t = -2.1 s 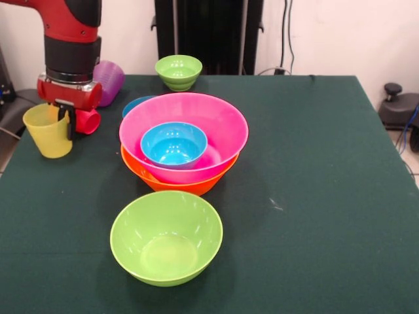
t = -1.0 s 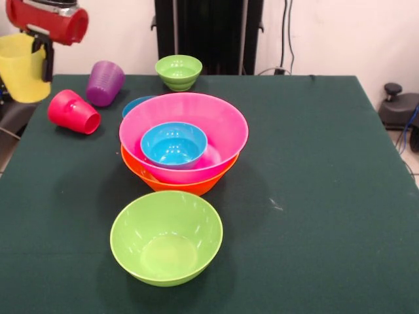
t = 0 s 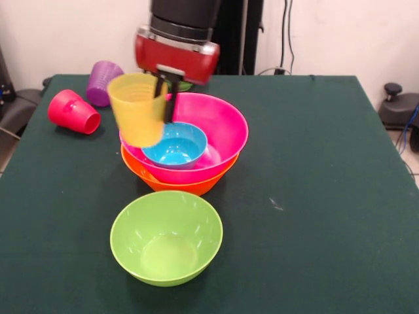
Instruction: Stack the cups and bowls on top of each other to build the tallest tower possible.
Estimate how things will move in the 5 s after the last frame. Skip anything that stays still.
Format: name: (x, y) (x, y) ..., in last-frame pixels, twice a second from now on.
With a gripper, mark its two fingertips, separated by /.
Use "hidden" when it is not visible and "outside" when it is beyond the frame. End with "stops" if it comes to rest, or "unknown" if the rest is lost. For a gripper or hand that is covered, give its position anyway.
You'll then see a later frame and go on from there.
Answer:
yellow plastic cup: (138, 109) (162, 113) (145, 111) (146, 111) (153, 109) (158, 106) (159, 111) (165, 115) (169, 116) (164, 109) (161, 105)
gripper: (170, 124)/(170, 124) (183, 128)/(183, 128) (163, 127)/(163, 127) (165, 128)/(165, 128) (173, 125)/(173, 125) (177, 123)/(177, 123) (178, 128)/(178, 128) (185, 134)/(185, 134) (187, 132)/(187, 132) (180, 125)/(180, 125) (177, 122)/(177, 122)

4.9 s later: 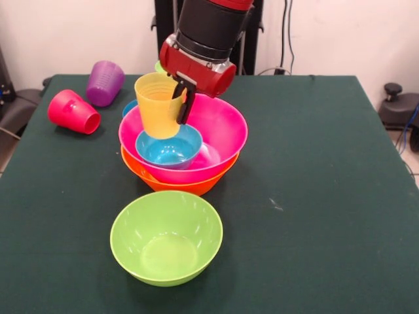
yellow plastic cup: (160, 105) (162, 107) (163, 121) (170, 137) stops
gripper: (177, 122)/(177, 122) (178, 123)/(178, 123) (180, 136)/(180, 136) (188, 150)/(176, 143) (194, 153)/(174, 141) (194, 149)/(174, 136) (195, 124)/(173, 111) (188, 85)/(167, 71) (131, 65)/(111, 49) (51, 73)/(29, 55) (28, 114)/(2, 96)

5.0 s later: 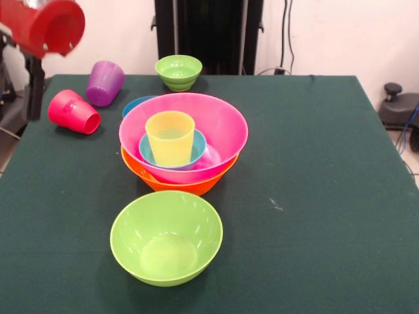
gripper: (28, 114)/(2, 96) (71, 169)/(44, 153) (108, 195)/(81, 180) (122, 200)/(95, 186) (125, 215)/(97, 201) (117, 231)/(89, 217) (112, 237)/(86, 224) (127, 234)/(102, 223) (148, 233)/(123, 224) (157, 239)/(132, 230) (156, 238)/(131, 230)

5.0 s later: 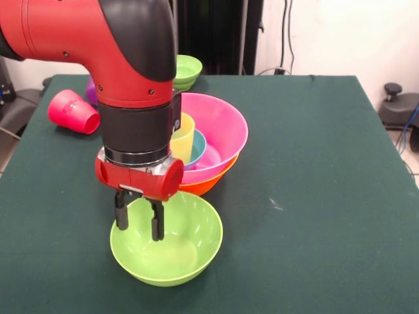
large green bowl: (166, 238) (166, 238) (166, 238) (166, 238) (166, 238) (166, 238) (166, 238) (166, 238) (166, 238) (163, 239) (160, 245)
gripper: (155, 238)/(130, 230) (141, 227)/(113, 219) (132, 221)/(103, 212) (133, 221)/(103, 212) (133, 222)/(104, 213) (136, 227)/(108, 218) (129, 230)/(102, 222) (123, 229)/(98, 221) (116, 228)/(92, 220) (115, 238)/(92, 230) (127, 240)/(104, 232)

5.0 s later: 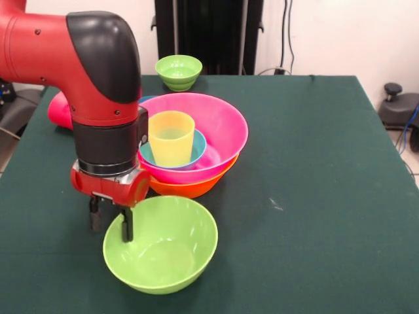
large green bowl: (160, 245) (160, 249) (160, 249) (162, 250) (168, 252) (169, 246) (157, 219) (125, 170) (121, 112) (167, 44) (195, 29)
gripper: (125, 240)/(103, 233) (135, 234)/(113, 227) (136, 233)/(113, 226) (139, 233)/(118, 226) (130, 230)/(130, 230) (133, 229)/(133, 229) (114, 205)/(114, 205) (76, 148)/(76, 148) (65, 85)/(65, 85) (110, 16)/(110, 16) (142, 3)/(142, 3)

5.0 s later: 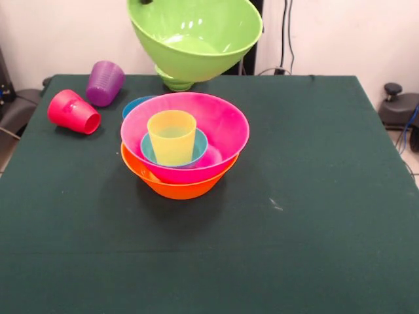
large green bowl: (195, 29) (191, 48) (192, 60) (190, 72) (190, 81) (190, 85) (188, 86) (178, 91) (172, 103) (181, 108) (184, 105)
gripper: (142, 3)/(142, 3) (142, 24)/(142, 24) (144, 39)/(144, 39) (141, 50)/(141, 50) (141, 59)/(141, 59) (143, 64)/(143, 64) (141, 64)/(141, 64) (129, 68)/(129, 68) (127, 86)/(127, 86) (137, 93)/(137, 93) (138, 80)/(138, 80)

